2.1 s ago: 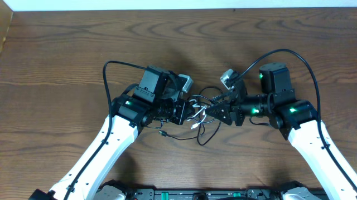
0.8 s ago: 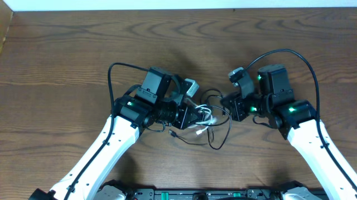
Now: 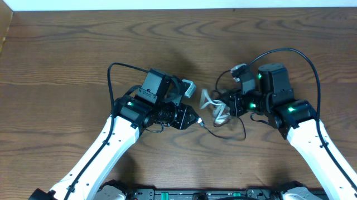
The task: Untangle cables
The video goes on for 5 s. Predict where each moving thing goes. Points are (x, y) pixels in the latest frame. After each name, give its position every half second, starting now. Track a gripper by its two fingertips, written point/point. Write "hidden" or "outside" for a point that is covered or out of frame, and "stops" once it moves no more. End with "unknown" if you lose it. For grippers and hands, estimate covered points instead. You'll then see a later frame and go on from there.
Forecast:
white cable: (216, 108) (211, 110) (210, 112) (214, 115) (214, 116) (212, 114) (209, 111) (217, 107) (182, 104) (187, 111) (198, 121)
thin black cable: (227, 114) (221, 114) (219, 114) (222, 114) (222, 114) (215, 114) (206, 114) (212, 109) (180, 106) (184, 110) (194, 116)
looped black cable: (228, 108) (220, 114) (218, 118) (225, 121) (226, 121) (220, 114) (213, 107) (220, 102) (182, 96) (186, 105) (196, 115)
robot's left gripper: (191, 117)/(198, 119) (192, 115)/(199, 117) (193, 117)/(199, 119) (203, 113)/(211, 116) (209, 110)/(219, 113) (210, 104)/(211, 105) (210, 99)/(211, 99) (227, 96)/(228, 96) (177, 85)/(178, 85) (198, 83)/(198, 84) (213, 88)/(213, 89)
robot's right gripper: (220, 97)/(220, 97) (206, 88)/(206, 88) (244, 98)/(260, 103) (233, 103)/(248, 106) (242, 106)/(257, 110) (235, 101)/(250, 104) (215, 95)/(226, 95) (230, 101)/(234, 101) (252, 104)/(261, 106) (194, 106)/(202, 99) (217, 105)/(225, 105)

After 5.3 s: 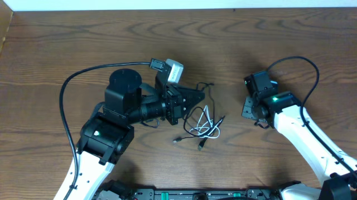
white cable: (205, 127) (210, 124) (215, 121) (220, 119) (211, 102) (207, 94) (207, 96) (202, 98) (193, 100) (162, 100) (140, 98)
thin black cable: (201, 119) (206, 118) (212, 116) (218, 114) (207, 94) (200, 83) (200, 80) (208, 83) (222, 91) (250, 95) (243, 97)
looped black cable: (202, 122) (209, 120) (217, 118) (224, 116) (203, 105) (191, 101) (190, 101) (192, 104) (196, 111) (217, 104) (230, 102)
robot's left gripper: (203, 95)/(204, 95) (201, 92)/(202, 93) (196, 92)/(200, 95) (177, 98)/(184, 99) (186, 107)/(195, 108) (190, 101)/(199, 102) (191, 92)/(200, 94) (191, 91)/(195, 92) (189, 94)/(189, 95) (119, 78)/(120, 78) (112, 76)/(113, 76)
robot's right gripper: (250, 109)/(261, 112) (194, 98)/(206, 86) (213, 77)/(213, 77) (235, 93)/(235, 93) (203, 71)/(203, 71) (207, 69)/(207, 69) (203, 64)/(203, 64) (202, 63)/(202, 63) (224, 91)/(224, 91) (300, 105)/(300, 105) (296, 94)/(296, 94)

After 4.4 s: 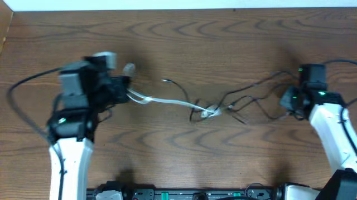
white cable: (165, 100) (143, 98) (156, 92) (189, 102) (208, 108) (208, 108) (208, 107) (206, 102) (205, 99) (202, 96) (205, 95)
thin black cable: (251, 94) (244, 97) (231, 98) (232, 93) (233, 91) stops
looped black cable: (215, 104) (228, 102) (226, 103) (219, 107) (215, 109) stops
robot's left gripper: (129, 79)/(130, 79) (108, 77)/(109, 77) (160, 70)/(161, 71) (150, 82)/(155, 82) (158, 96)/(165, 95) (178, 103)/(186, 104) (186, 103)/(188, 103) (185, 93)/(186, 93) (191, 83)/(191, 83) (193, 77)/(194, 77) (199, 78)/(200, 78)
robot's right gripper: (292, 103)/(292, 103) (306, 102)/(306, 102) (236, 90)/(242, 89) (260, 114)/(275, 117) (253, 113)/(271, 117) (252, 114)/(271, 118) (252, 114)/(270, 118) (252, 113)/(271, 117) (230, 97)/(244, 92) (209, 107)/(221, 103) (202, 109)/(214, 109)

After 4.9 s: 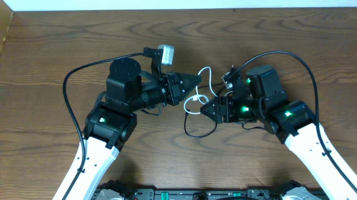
white cable: (204, 95) (210, 96) (204, 100) (190, 103) (171, 104) (172, 105) (170, 106) (169, 105) (175, 101) (179, 99) (181, 96)
thin black cable: (233, 91) (233, 91) (230, 95) (229, 97) (229, 97) (228, 99) (226, 101) (223, 97) (242, 76) (256, 66) (273, 54)
robot's left gripper: (199, 78)/(200, 78) (199, 79)/(200, 79) (173, 79)/(173, 79) (155, 89)/(156, 89) (140, 96)/(141, 96) stops
robot's right gripper: (202, 109)/(215, 109) (214, 108)/(214, 108) (247, 114)/(247, 114) (244, 109)/(257, 111) (230, 99)/(250, 92) (224, 96)/(239, 92) (216, 103)/(221, 101) (217, 99)/(217, 99) (244, 54)/(244, 54) (281, 44)/(281, 44) (322, 18)/(322, 18)

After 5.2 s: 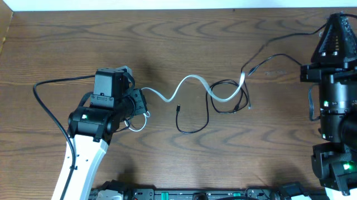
white cable: (181, 94) (162, 108) (162, 108) (162, 108) (162, 108) (162, 108) (167, 105) (181, 98) (184, 96) stops
thin black cable: (282, 47) (307, 89) (314, 102) (320, 115) (324, 114) (327, 113) stops
robot's left gripper: (140, 99)/(141, 98) (140, 99)/(141, 99) (140, 99)/(141, 99) (140, 99)/(141, 99) (140, 99)/(141, 99) (140, 99)/(141, 99) (145, 91)/(146, 91) (175, 78)/(176, 78) (176, 82)/(177, 82) (176, 83)/(177, 83) (178, 74)/(178, 74)
robot's right gripper: (332, 18)/(332, 18) outside outside (328, 78)/(345, 86) (294, 96)/(298, 98) (301, 95)/(302, 95) (296, 80)/(300, 83) (228, 80)/(232, 77) (196, 94)/(200, 87) (195, 105)/(201, 88) (206, 103)/(215, 87)

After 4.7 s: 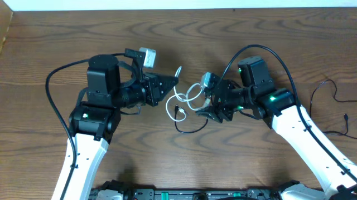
white cable: (185, 97) (185, 93) (185, 89) (194, 92) (203, 99) (211, 91) (249, 74) (321, 73) (337, 97) stops
robot's left gripper: (176, 79)/(177, 80) (178, 73)/(178, 74) (179, 68)/(179, 68) (194, 70)/(195, 70) (205, 76)/(206, 77) (191, 83)/(198, 86) (145, 100)/(157, 99) (136, 100)/(148, 99) stops
robot's right gripper: (197, 111)/(202, 93) (209, 99)/(220, 82) (196, 102)/(204, 79) (194, 100)/(202, 74) (200, 89)/(201, 89) (207, 90)/(207, 90) (263, 63)/(263, 63) (354, 62)/(354, 62) (341, 64)/outside (261, 82)/(276, 85) (239, 97)/(251, 97)

